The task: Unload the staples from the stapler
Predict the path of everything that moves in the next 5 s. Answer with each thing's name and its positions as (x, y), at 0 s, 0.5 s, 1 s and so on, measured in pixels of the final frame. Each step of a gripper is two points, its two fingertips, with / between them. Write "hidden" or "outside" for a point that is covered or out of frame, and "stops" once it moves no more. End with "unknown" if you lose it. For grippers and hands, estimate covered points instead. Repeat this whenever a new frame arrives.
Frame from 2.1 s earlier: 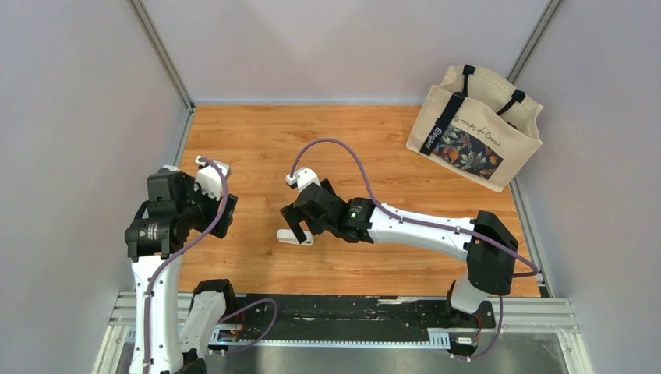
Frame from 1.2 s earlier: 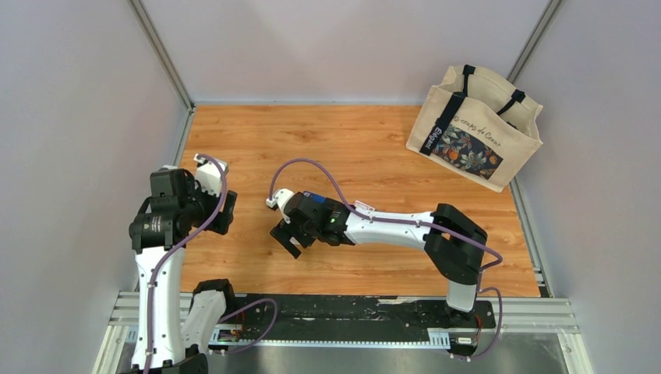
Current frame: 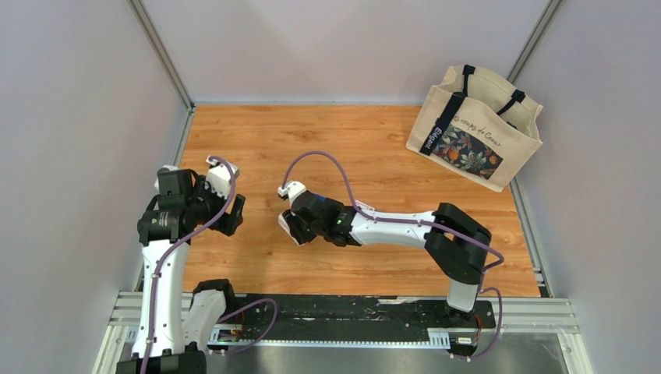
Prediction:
white stapler: (291, 228) (286, 216) (279, 211) (279, 210) (280, 210) (280, 210) (285, 215) (287, 218) (293, 227) (292, 229) (287, 223)
robot's left gripper: (219, 207)/(242, 219) (248, 212)/(266, 229) (264, 218)/(277, 235) (267, 217)/(278, 232) (270, 223)/(276, 231) (269, 223)/(272, 227) (265, 218)/(266, 220) (259, 217)/(260, 219) (259, 220)/(260, 222) (255, 216)/(262, 235) (256, 200)/(270, 221)
robot's right gripper: (293, 232)/(299, 227) (288, 220)/(295, 219) (280, 215)/(287, 215) (279, 214)/(285, 214) (277, 217)/(283, 216) (277, 218)/(283, 218) (281, 227)/(287, 226) (285, 229)/(291, 228) (300, 240)/(305, 237) (295, 239)/(300, 236) (287, 222)/(293, 219)

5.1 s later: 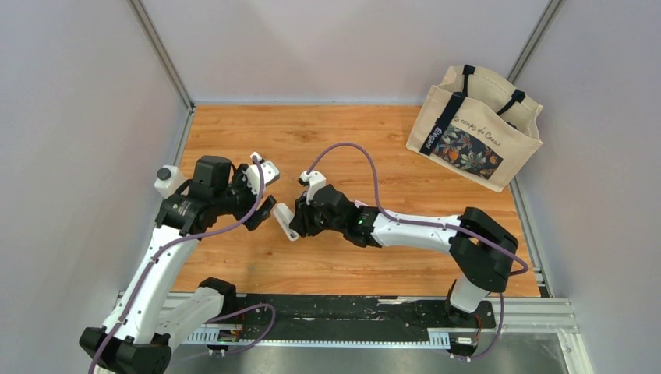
blue stapler: hidden hidden hidden (323, 206) (323, 206) (323, 206) (325, 203) (327, 196) (328, 190) (329, 187) (333, 186)
robot's left gripper: (254, 194)/(269, 214) (227, 194)/(250, 205) (219, 200)/(244, 211) (220, 206)/(245, 217) (222, 210)/(247, 222) (224, 211)/(248, 224) (253, 204)/(272, 221) (296, 192)/(312, 207) (314, 199)/(327, 214) (319, 205)/(327, 214) (319, 207)/(321, 208)
robot's right gripper: (291, 225)/(298, 221) (293, 224)/(299, 220) (284, 227)/(305, 214) (305, 200)/(330, 186) (320, 213)/(342, 197) (326, 207)/(332, 203) (326, 208)/(333, 205) (331, 198)/(338, 198) (332, 187)/(338, 188) (329, 191)/(335, 193) (329, 195)/(335, 196)

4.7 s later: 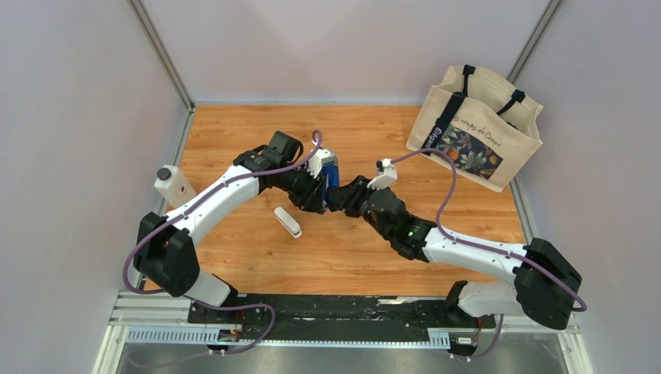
blue stapler: (329, 186) (336, 186) (336, 196) (349, 214) (352, 219) (341, 193) (346, 175) (324, 182) (321, 180) hidden (321, 180)
robot's left gripper: (320, 208)/(324, 212) (317, 206)/(318, 208) (306, 202)/(307, 203) (309, 201)/(310, 203) (308, 196)/(308, 198) (314, 203)/(315, 208) (300, 199)/(306, 213) (290, 202)/(297, 214) (274, 202)/(283, 213) (260, 195)/(271, 204) (240, 193)/(253, 199)
robot's right gripper: (329, 190)/(335, 192) (331, 201)/(337, 202) (333, 214)/(339, 214) (345, 235)/(351, 234) (352, 241)/(358, 240) (341, 219)/(348, 217) (345, 186)/(353, 185) (325, 180)/(332, 179) (314, 181)/(334, 176) (291, 209)/(312, 198) (282, 224)/(300, 211)

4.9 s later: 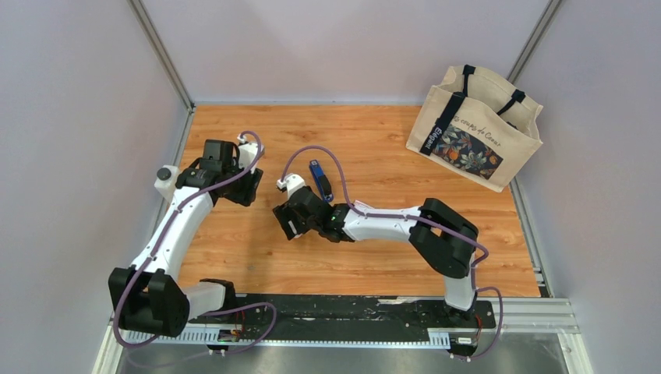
white stapler: (288, 222) hidden hidden (274, 241) stops
robot's left gripper: (241, 192)/(254, 198) (240, 193)/(253, 199) (239, 193)/(252, 199) (241, 192)/(258, 201) (276, 181)/(285, 197) (306, 189)/(302, 208) (311, 195)/(302, 211) (311, 200)/(303, 211) (312, 201)/(305, 210) stops
robot's right gripper: (284, 226)/(303, 212) (279, 230)/(292, 219) (276, 236)/(283, 232) (265, 247)/(286, 233) (314, 209)/(337, 200) (372, 199)/(394, 201) (372, 196)/(393, 199) (372, 192)/(390, 195) stops

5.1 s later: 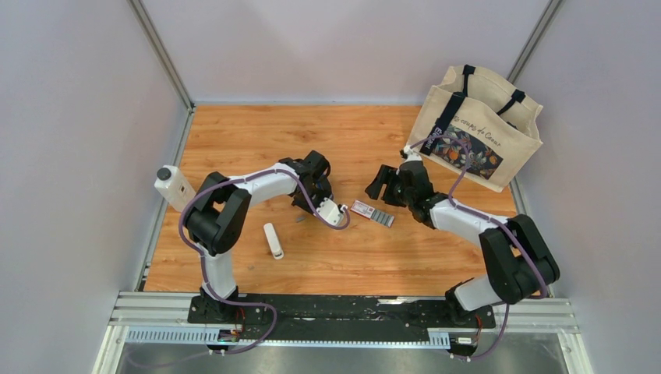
open staple box: (372, 214) (372, 214) (372, 214) (369, 227) (371, 231) (371, 231) (371, 231) (367, 237) (365, 239) (358, 237) (355, 235)
robot's left gripper: (311, 205)/(310, 208) (313, 193)/(312, 196) (311, 202)/(310, 204) (314, 209)/(314, 212) (315, 213)/(314, 215) (316, 212)/(316, 215) (316, 212)/(316, 215) (316, 214)/(316, 217) (315, 218)/(315, 221) (316, 218)/(315, 221) (323, 216)/(323, 219)
robot's right gripper: (367, 189)/(384, 194) (363, 196)/(379, 200) (359, 202)/(374, 206) (346, 218)/(363, 220) (363, 200)/(382, 203) (373, 207)/(390, 210) (378, 214)/(392, 217) (375, 227)/(388, 230) (372, 242)/(387, 246) (365, 242)/(380, 246) (355, 226)/(377, 230)

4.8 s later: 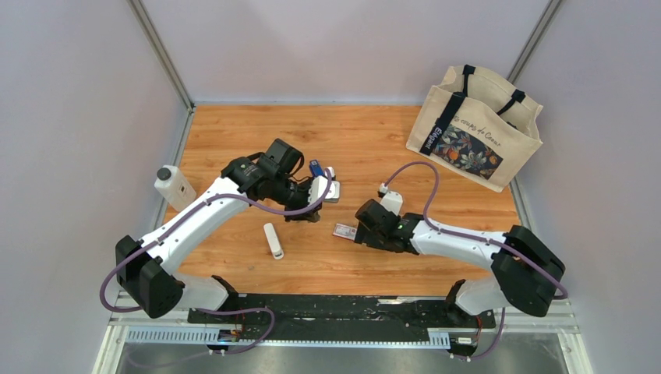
small grey staple strip: hidden (340, 186) (342, 188) (341, 189) (342, 188) (343, 186) (362, 199) (392, 215) (401, 217) stops
robot's left gripper: (318, 217)/(317, 220) (334, 185)/(335, 187) (345, 179)/(344, 180) (344, 180)/(343, 181) (344, 181)/(343, 182) (343, 182)/(342, 184) (338, 166)/(346, 178) (343, 203)/(351, 217) (350, 211)/(358, 222) (351, 217)/(359, 227) (347, 225)/(355, 234)
robot's right gripper: (358, 237)/(376, 242) (358, 222)/(373, 219) (339, 208)/(351, 198) (340, 198)/(348, 190) (337, 193)/(342, 188) (339, 190)/(341, 188) (354, 202)/(356, 201) (389, 221)/(392, 221) (399, 222)/(402, 222) stops

